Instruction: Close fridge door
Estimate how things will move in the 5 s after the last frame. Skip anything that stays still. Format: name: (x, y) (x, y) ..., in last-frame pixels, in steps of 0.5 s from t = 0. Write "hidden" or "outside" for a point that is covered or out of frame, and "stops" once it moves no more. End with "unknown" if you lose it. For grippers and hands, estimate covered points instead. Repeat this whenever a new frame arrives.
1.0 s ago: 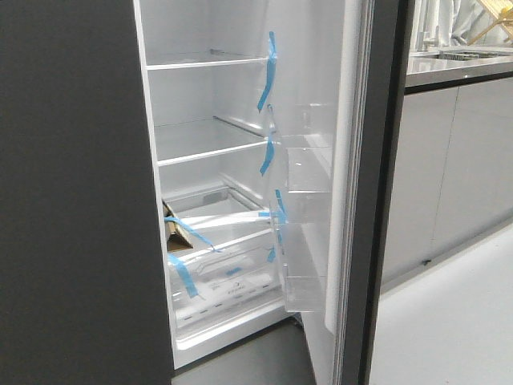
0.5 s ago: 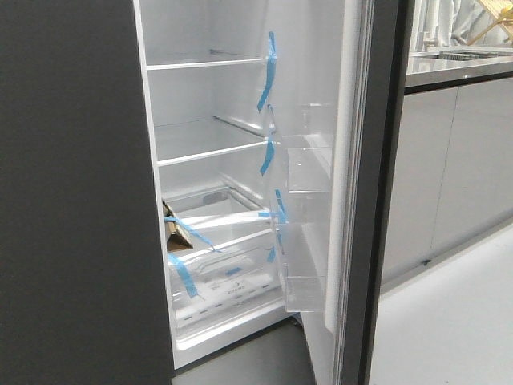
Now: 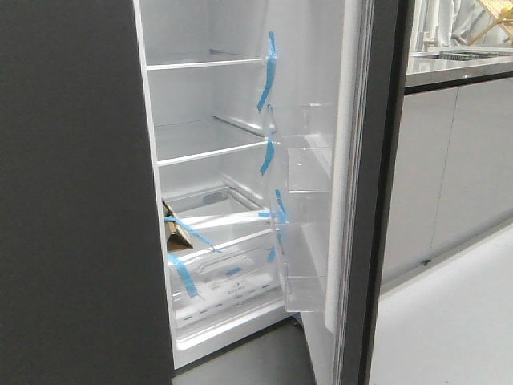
dark gray fridge door: (342, 188) (297, 188) (259, 186) (248, 186) (256, 188) (263, 191) (334, 191) (376, 192) (397, 192) stops

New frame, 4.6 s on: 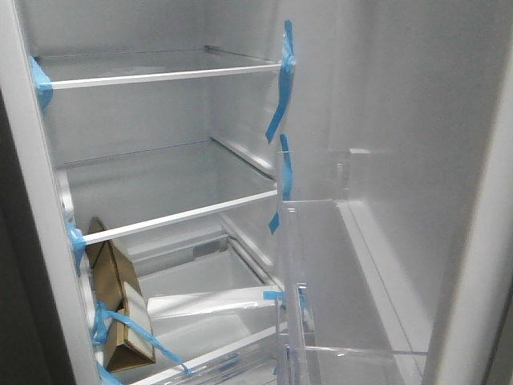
dark gray fridge door: (401, 192) (401, 192) (400, 192) (394, 194) (359, 198) (250, 187) (218, 184) (208, 184) stops

